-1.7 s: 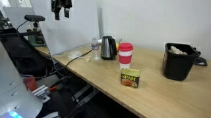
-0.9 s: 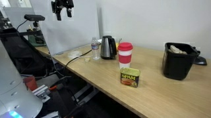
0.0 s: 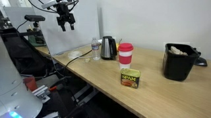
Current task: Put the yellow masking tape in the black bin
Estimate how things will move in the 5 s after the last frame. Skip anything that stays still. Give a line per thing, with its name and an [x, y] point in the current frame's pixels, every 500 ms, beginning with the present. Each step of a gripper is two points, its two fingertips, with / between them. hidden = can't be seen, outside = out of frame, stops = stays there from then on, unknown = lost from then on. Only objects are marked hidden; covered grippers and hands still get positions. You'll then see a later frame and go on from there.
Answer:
yellow masking tape roll: [87, 60] [87, 60] [87, 60] [87, 60] [87, 60] [87, 60] [87, 60] [88, 60] [88, 60] [83, 58] [76, 47]
gripper: [73, 30]/[65, 31] [73, 31]/[65, 32] [71, 43]/[65, 43] [79, 53]/[74, 51] [82, 56]/[77, 53] [84, 58]/[79, 56] [87, 60]/[82, 57] [86, 61]/[82, 60] [85, 61]/[83, 60] [82, 59]/[80, 58] [74, 49]/[72, 48]

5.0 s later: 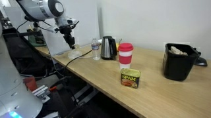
yellow masking tape roll: [76, 47] [82, 28] [88, 23] [95, 20] [94, 20] [92, 21] [91, 22] [91, 22] [92, 21] [101, 19] [108, 19]
gripper: [74, 49]/[72, 48] [79, 30]/[77, 30] [91, 22]/[90, 23] [91, 22]/[89, 23] [91, 22]/[89, 23] [87, 24]/[87, 24] [87, 24]/[87, 24] [87, 24]/[87, 24] [87, 24]/[87, 24] [97, 20]/[97, 20] [104, 22]/[104, 22]

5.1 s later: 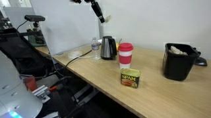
yellow masking tape roll: [108, 19] [114, 19] [120, 18] [133, 21] [134, 21] [145, 21] [158, 21] [168, 28] [175, 37] [178, 46] [181, 52]
gripper: [103, 22]/[104, 22] [104, 22]/[104, 22] [115, 21]/[115, 21] [129, 25]/[129, 24] [130, 25]/[130, 24] [135, 23]/[136, 22] [152, 25]/[152, 24] [166, 31]/[167, 30] [168, 39]/[170, 38] [173, 42]/[176, 40] [174, 39]/[181, 35]

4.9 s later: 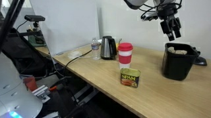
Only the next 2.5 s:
gripper: [173, 40]/[179, 37] [167, 33]/[173, 31] [136, 27]/[141, 25] [114, 25]/[120, 24] [103, 26]/[110, 25] [101, 26]/[109, 25]

